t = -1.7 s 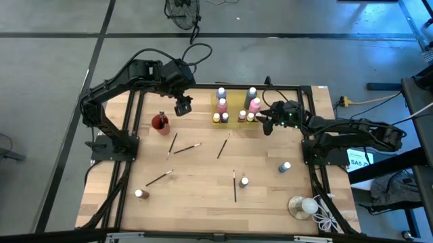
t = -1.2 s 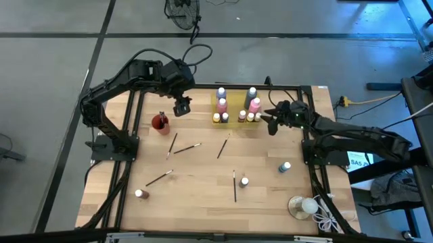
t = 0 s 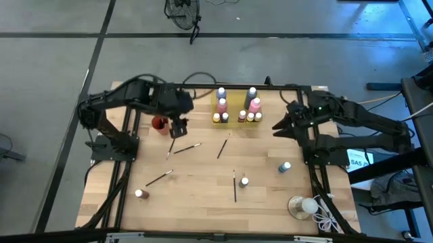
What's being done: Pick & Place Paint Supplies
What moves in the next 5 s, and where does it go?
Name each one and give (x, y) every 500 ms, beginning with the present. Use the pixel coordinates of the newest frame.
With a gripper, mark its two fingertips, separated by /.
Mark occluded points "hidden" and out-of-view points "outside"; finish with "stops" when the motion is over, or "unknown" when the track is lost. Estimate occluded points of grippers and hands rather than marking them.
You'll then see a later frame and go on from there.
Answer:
robot's left gripper: (184, 106)/(188, 119) (188, 132)/(189, 145) (197, 132)/(199, 143) (201, 135)/(204, 144) (199, 140)/(202, 149) (200, 138)/(203, 147) (200, 140)/(203, 148) (200, 141)/(202, 147) (199, 142)/(201, 147) (199, 144)/(200, 147) (199, 145)/(199, 146)
robot's right gripper: (273, 135)/(272, 129) (276, 152)/(273, 145) (278, 160)/(274, 153) (279, 164)/(274, 157) (275, 165)/(271, 158) (272, 165)/(268, 158) stops

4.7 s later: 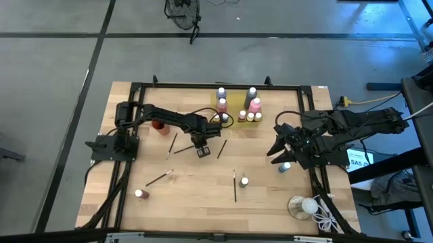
black paintbrush: (187, 148) (187, 147) (186, 146) (188, 138) (188, 121) (177, 112) (157, 112) (158, 116) (160, 119) stops
robot's left gripper: (199, 145)/(200, 146) (199, 145)/(199, 146) (201, 144)/(201, 144) (206, 138)/(206, 138) (200, 108)/(200, 108) (177, 101)/(177, 101) (156, 100)/(156, 100) (155, 107)/(155, 107) (155, 112)/(155, 112) (155, 112)/(156, 113) (152, 108)/(156, 111)

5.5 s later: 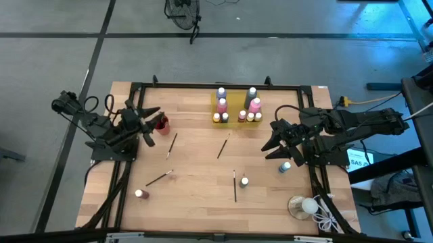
robot's left gripper: (161, 108)/(165, 114) (166, 114)/(169, 121) (172, 118)/(176, 133) (173, 121)/(177, 137) (175, 125)/(177, 141) (175, 126)/(177, 143) (175, 126)/(177, 143) (175, 127)/(177, 144) stops
robot's right gripper: (265, 158)/(261, 151) (266, 160)/(262, 153) (281, 162)/(278, 154) (291, 162)/(293, 154) (289, 169)/(291, 161) stops

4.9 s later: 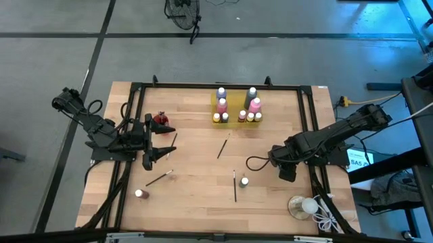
robot's right gripper: (287, 168)/(288, 163) (286, 167)/(287, 162) (278, 140)/(279, 135) (253, 114)/(254, 109) (242, 114)/(242, 109) (238, 114)/(238, 109) (240, 108)/(241, 103) (238, 100)/(239, 96) stops

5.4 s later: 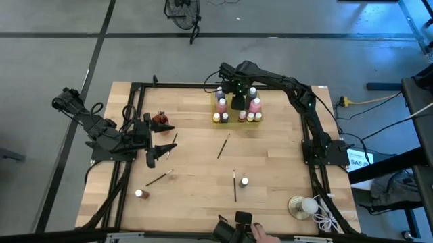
robot's left gripper: (175, 128)/(178, 144) (175, 128)/(178, 144) (175, 129)/(178, 144) (180, 140)/(181, 156) (166, 163)/(169, 175) (163, 170)/(169, 179) (172, 168)/(179, 177) (170, 169)/(176, 179) (169, 170)/(174, 177) (170, 169)/(174, 176) (171, 168)/(174, 173)
robot's right gripper: (238, 102)/(239, 96) (239, 101)/(240, 93) (242, 97)/(243, 89) (250, 115)/(252, 106) (256, 134)/(254, 125) (255, 137)/(253, 127) (256, 143)/(254, 133) (258, 150)/(255, 139) stops

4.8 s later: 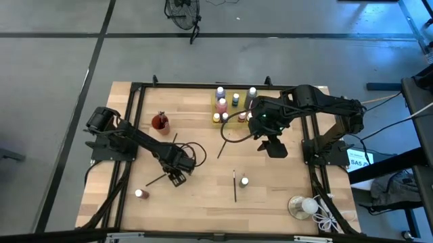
black paintbrush: (160, 178) (161, 177) (162, 176) (176, 162) hidden (158, 114) (157, 115) (158, 118) stops
robot's left gripper: (171, 168)/(175, 174) (173, 169)/(174, 171) (174, 170)/(174, 170) (189, 160)/(189, 160) (176, 108)/(176, 108) (159, 105)/(159, 105) (152, 105)/(152, 105) (153, 107)/(154, 108) (151, 104)/(155, 107) (152, 98)/(157, 102) (153, 98)/(157, 102)
robot's right gripper: (258, 151)/(255, 140) (258, 151)/(255, 140) (258, 151)/(255, 141) (259, 152)/(255, 141) (260, 157)/(256, 146) (258, 156)/(254, 145) (254, 150)/(250, 140) (252, 148)/(248, 137) (252, 148)/(249, 137) (262, 162)/(259, 151) (254, 163)/(257, 148)

